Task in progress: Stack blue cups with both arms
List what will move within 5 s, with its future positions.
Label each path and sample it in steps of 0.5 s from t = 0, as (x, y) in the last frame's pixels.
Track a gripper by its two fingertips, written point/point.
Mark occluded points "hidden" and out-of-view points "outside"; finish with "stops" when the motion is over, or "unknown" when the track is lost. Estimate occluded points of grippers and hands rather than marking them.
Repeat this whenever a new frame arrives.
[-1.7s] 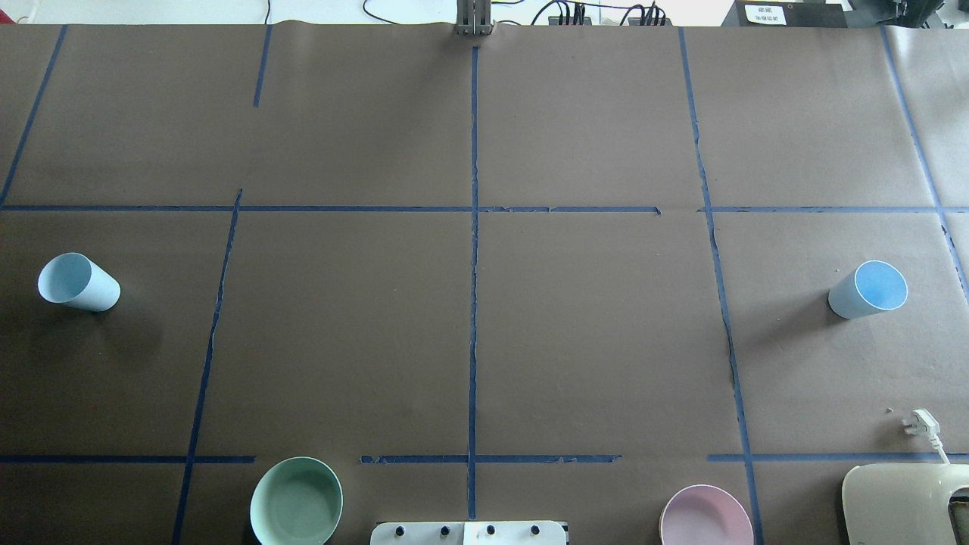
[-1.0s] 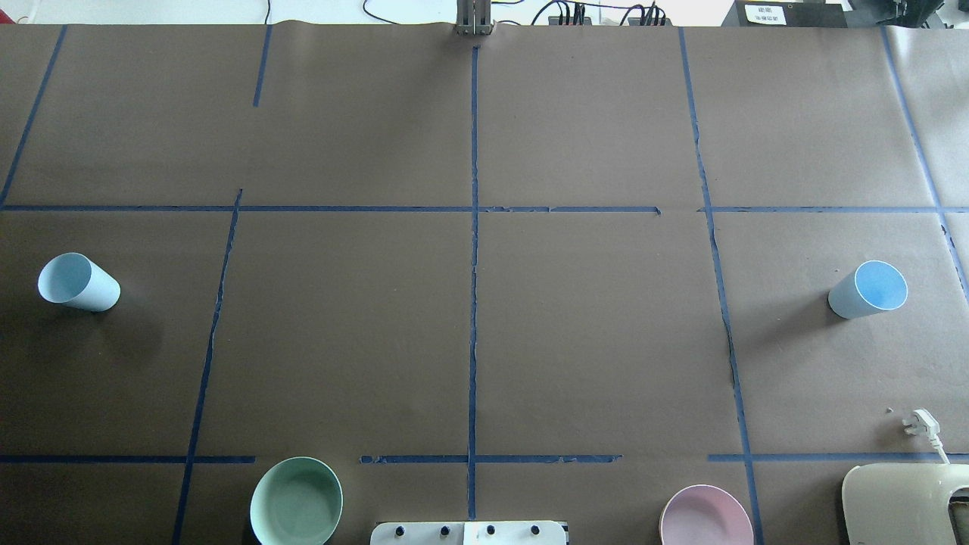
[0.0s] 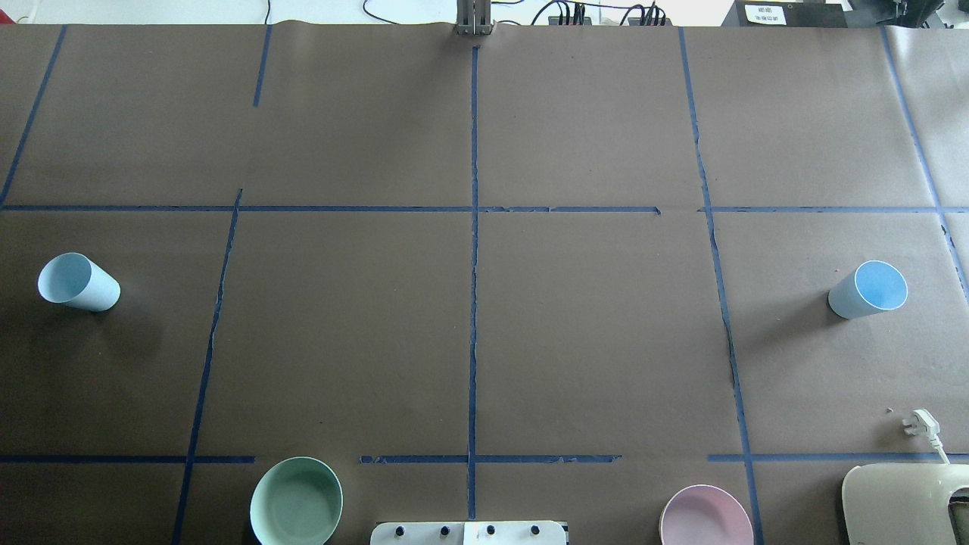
pale blue cup: (79, 283) (79, 283) (79, 283) (97, 275) (133, 260) (171, 246) (270, 259) (369, 271) (468, 284) stops
robot's left gripper: outside outside/(50, 252) (21, 273)/(74, 275) (44, 285)/(83, 286) (79, 286)/(81, 286) (154, 251)/(156, 251) (301, 238)/(303, 237) (418, 271)/(420, 270) (452, 298)/(455, 297) (429, 298)/(473, 292) (293, 259)/(356, 265)

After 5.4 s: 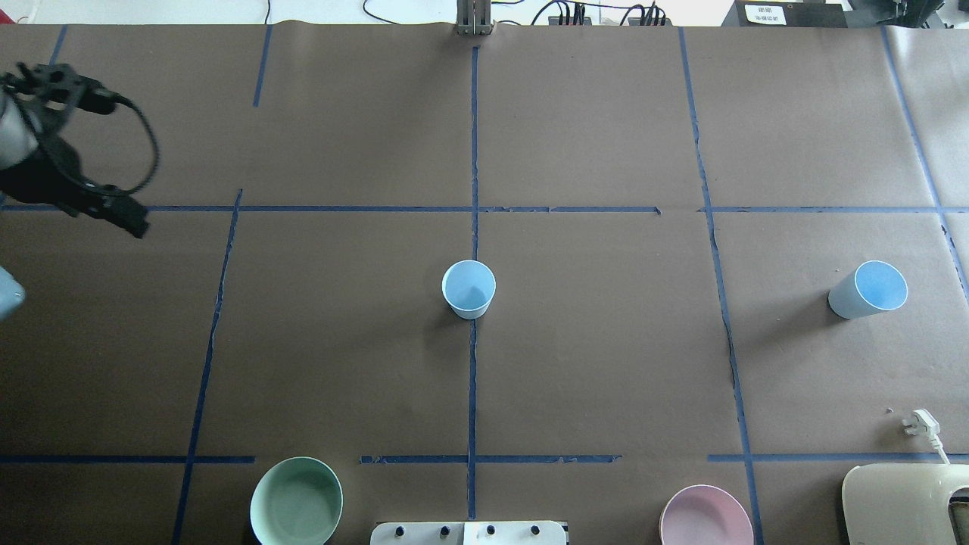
blue cup: (868, 289) (868, 289) (868, 289) (868, 289) (868, 289) (868, 289) (853, 276) (773, 251) (600, 223) (492, 244) (472, 269)
robot's left gripper: (84, 210)/(140, 230) outside outside outside outside outside outside outside outside stops
robot's right gripper: outside outside (967, 259)/outside (905, 275)/(959, 271) (885, 296)/(938, 290) (869, 290)/(900, 286) (865, 275)/(867, 275) (776, 243)/(778, 244) (613, 228)/(616, 229) (512, 252)/(514, 253) (492, 281)/(494, 282)

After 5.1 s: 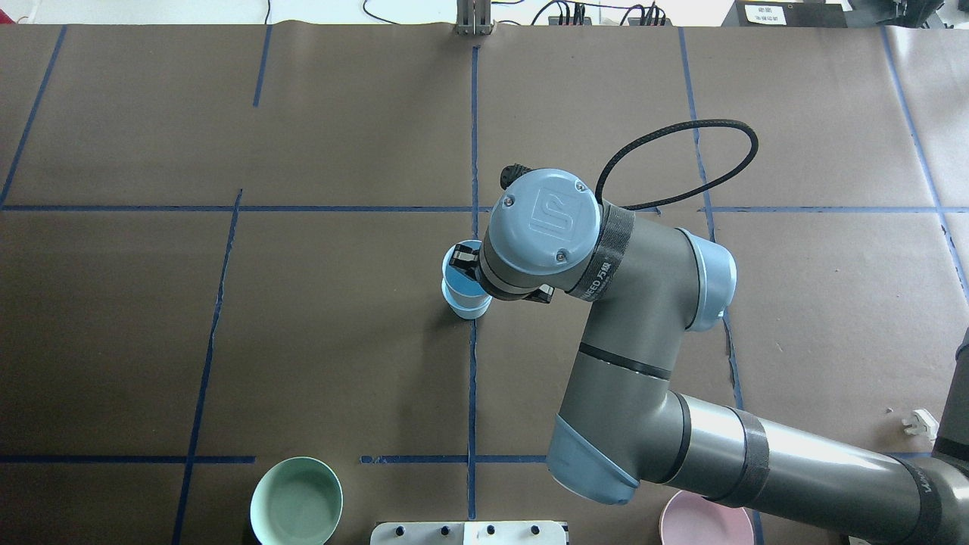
blue cup: (468, 274) (471, 295) (471, 287) stops
robot's right gripper: (491, 284)/(494, 285) (479, 279)/(508, 290) (492, 236)/(553, 256) (616, 178)/(678, 189) (832, 174)/(890, 166) outside outside outside stops

